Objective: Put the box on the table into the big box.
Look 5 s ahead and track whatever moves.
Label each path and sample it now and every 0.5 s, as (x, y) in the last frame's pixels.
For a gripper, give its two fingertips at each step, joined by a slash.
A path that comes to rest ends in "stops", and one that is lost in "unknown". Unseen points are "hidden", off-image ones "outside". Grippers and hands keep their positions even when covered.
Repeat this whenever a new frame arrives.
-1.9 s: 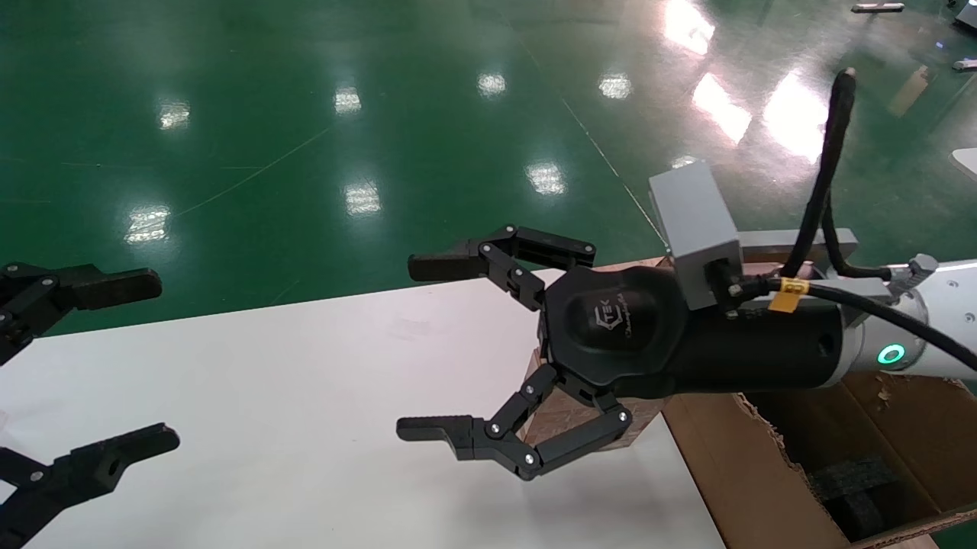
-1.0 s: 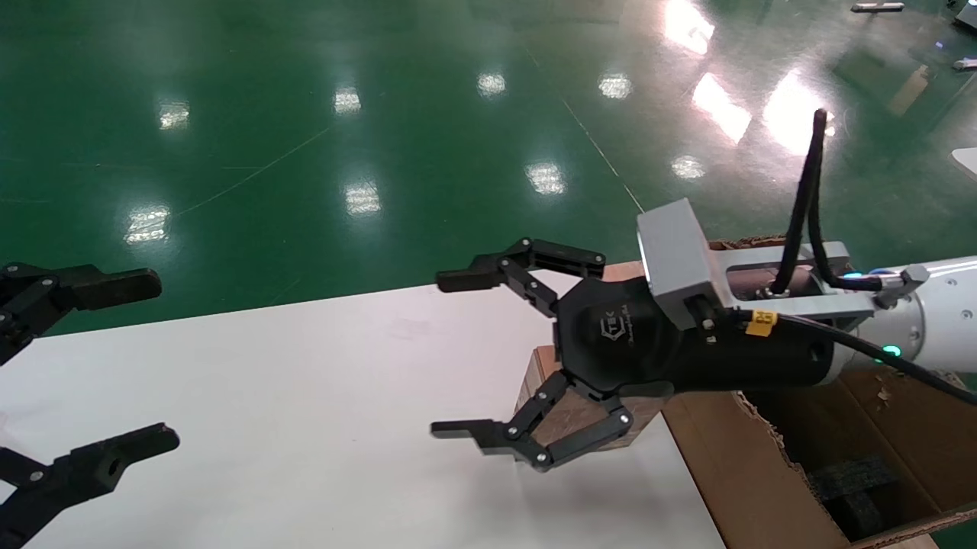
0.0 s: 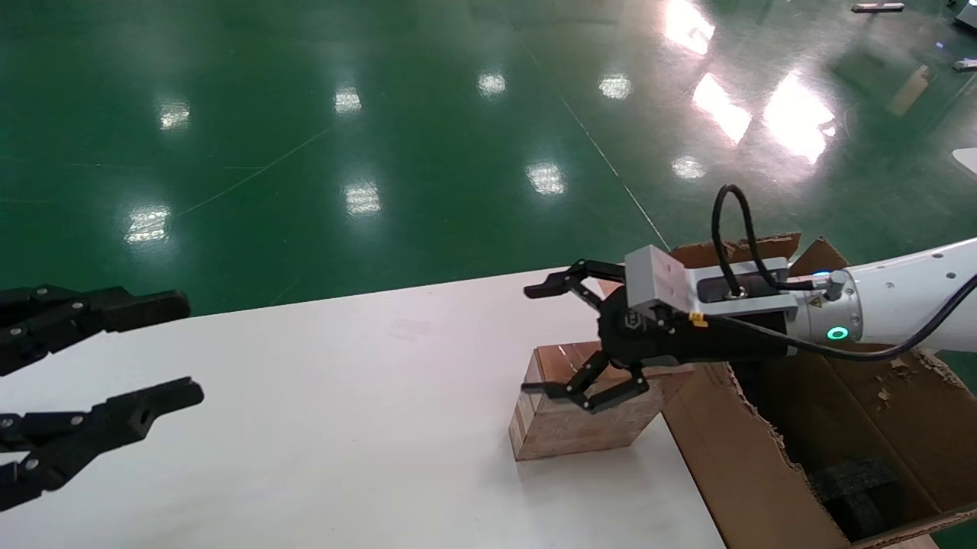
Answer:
small brown cardboard box: (592, 396) (592, 396) (592, 396) (592, 396) (593, 396) (593, 396) (594, 395) (665, 374) (754, 347) (843, 321) (850, 344)
robot's left gripper: (90, 395)/(81, 310) (100, 364)/(96, 333) (100, 351)/(99, 344) (100, 351)/(99, 344) (100, 354)/(98, 341) (97, 374)/(92, 324) (82, 409)/(72, 302) (68, 427)/(58, 293) stops
robot's right gripper: (524, 382)/(524, 307) (554, 386)/(556, 316) (571, 399)/(572, 331) (583, 407)/(584, 340) (584, 405)/(585, 337) (582, 404)/(583, 341) (575, 391)/(575, 349) (582, 299)/(585, 270) (762, 184)/(776, 160) (831, 251)/(847, 234) (820, 292)/(837, 278)

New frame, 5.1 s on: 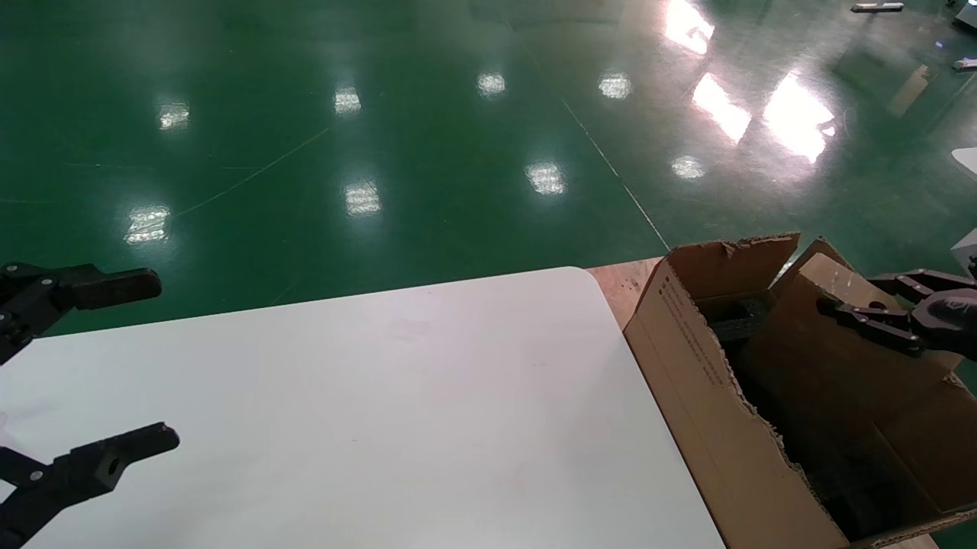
small brown cardboard box: (847, 351) (864, 363) (870, 369) (876, 376) (876, 381) (868, 389) (857, 393) (842, 389) (824, 395) (803, 419) (803, 419)
robot's right gripper: (824, 298)/(840, 284) (847, 309)/(865, 299) (861, 320)/(881, 312) (875, 324)/(896, 318) (873, 332)/(894, 327) (858, 349)/(878, 343) (847, 357)/(868, 351) (840, 335)/(860, 327) (838, 335)/(866, 324) (822, 326)/(864, 309) (762, 252)/(807, 221)

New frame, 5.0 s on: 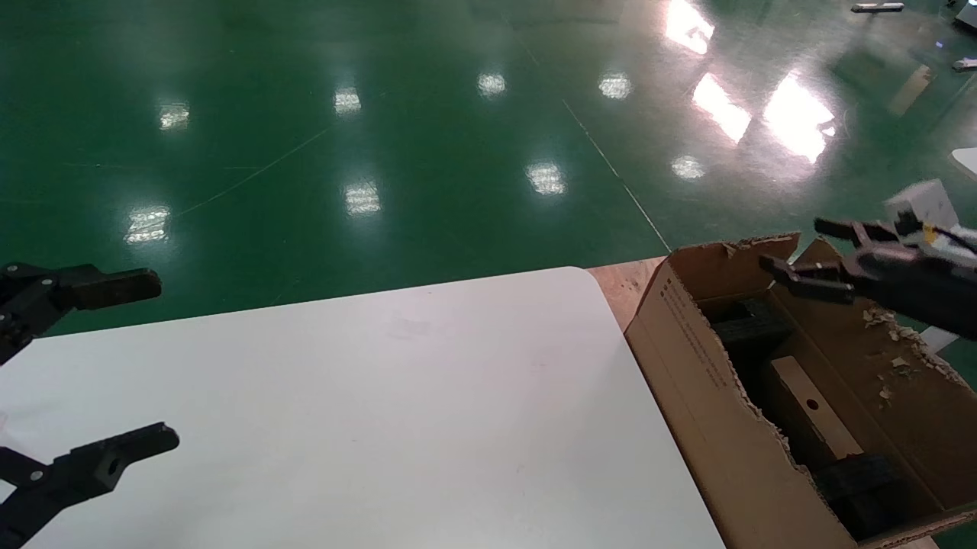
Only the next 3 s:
robot's right gripper: (762, 252)/(807, 221) (740, 212)/(785, 175) (707, 214)/(749, 177) (617, 212)/(651, 165) (531, 239)/(558, 176) (449, 319)/(465, 225) (393, 434)/(399, 299)

